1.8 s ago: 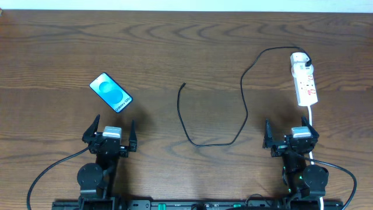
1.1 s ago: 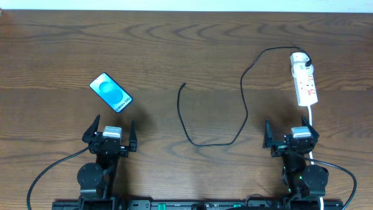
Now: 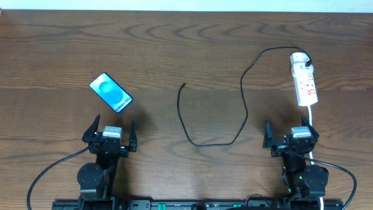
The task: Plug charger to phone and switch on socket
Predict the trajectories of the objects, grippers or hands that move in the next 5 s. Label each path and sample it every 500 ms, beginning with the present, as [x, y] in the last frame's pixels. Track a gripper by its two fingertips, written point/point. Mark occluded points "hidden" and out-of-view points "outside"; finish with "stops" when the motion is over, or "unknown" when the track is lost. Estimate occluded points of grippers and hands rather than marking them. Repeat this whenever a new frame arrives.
robot's left gripper: [100, 116]/[132, 123] [100, 116]/[132, 123] [100, 116]/[132, 123] [100, 116]/[132, 123] [101, 116]/[132, 123] [103, 114]/[134, 121] [108, 98]/[138, 108] [115, 90]/[142, 99] [113, 78]/[141, 86] [112, 68]/[141, 75] [118, 80]/[146, 87]

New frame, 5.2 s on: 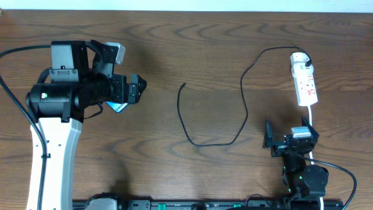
robot's left gripper: [118, 76]/[146, 84] [103, 68]/[133, 64] [93, 70]/[122, 60] [94, 85]/[119, 73] [99, 91]/[121, 78] [102, 97]/[123, 83] [102, 98]/[122, 84] [101, 98]/[122, 85] [105, 97]/[125, 85] [107, 96]/[123, 86] [108, 96]/[124, 86]

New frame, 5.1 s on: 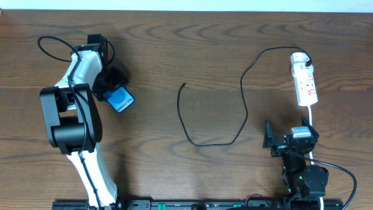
blue-screen smartphone: [114, 92] [119, 99] [124, 96] [139, 99] [143, 99] stops
robot's left gripper: [108, 96]/[124, 86] [113, 102]/[129, 92] [119, 100]/[135, 89] [132, 102]/[150, 95] [136, 102]/[154, 97] [136, 102]/[154, 98] [135, 103]/[156, 97] [135, 102]/[157, 96] [135, 99]/[157, 93] [132, 104]/[154, 97] [131, 102]/[154, 97]

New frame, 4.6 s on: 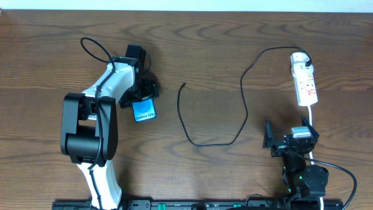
robot's left gripper: [131, 104]/[154, 98] [131, 102]/[154, 97] [133, 99]/[152, 95] [132, 102]/[151, 99] [130, 103]/[149, 99] [136, 102]/[155, 96] [136, 98]/[154, 91] [136, 103]/[154, 97] [133, 106]/[154, 100] stops

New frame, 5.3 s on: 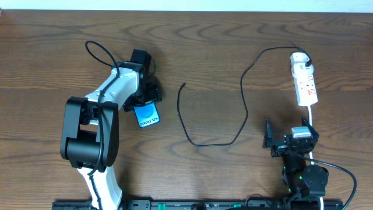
blue-screen smartphone: [145, 106] [145, 106] [145, 106] [144, 109] [152, 106] [157, 103] [161, 98] [165, 94] [168, 92] [170, 91] [171, 90]
robot's left gripper: [135, 108]/[157, 102] [136, 107]/[156, 102] [137, 107]/[155, 103] [134, 111]/[152, 106] [146, 107]/[164, 99] [150, 106]/[163, 91] [160, 104]/[169, 86] [166, 103]/[172, 83] [168, 103]/[174, 82] [170, 102]/[174, 80] [171, 101]/[175, 79]

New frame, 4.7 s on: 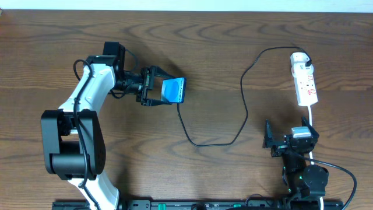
blue-screen smartphone: [171, 90] [172, 90] [172, 89] [172, 88] [172, 87] [171, 85] [168, 79] [161, 71] [160, 70] stops
robot's left gripper: [171, 102]/[175, 80] [171, 101]/[175, 79] [171, 101]/[175, 79] [171, 100]/[175, 78] [172, 98]/[175, 76] [172, 95]/[175, 73] [170, 91]/[173, 70] [165, 81]/[168, 60] [163, 79]/[167, 59] [161, 78]/[164, 59] [160, 78]/[164, 59]
robot's right gripper: [271, 121]/[304, 119] [271, 121]/[304, 119] [271, 121]/[304, 119] [271, 120]/[305, 119] [273, 118]/[307, 116] [268, 120]/[301, 115] [259, 109]/[290, 99] [241, 87]/[263, 73] [236, 79]/[253, 66] [231, 81]/[247, 70] [223, 74]/[241, 67]

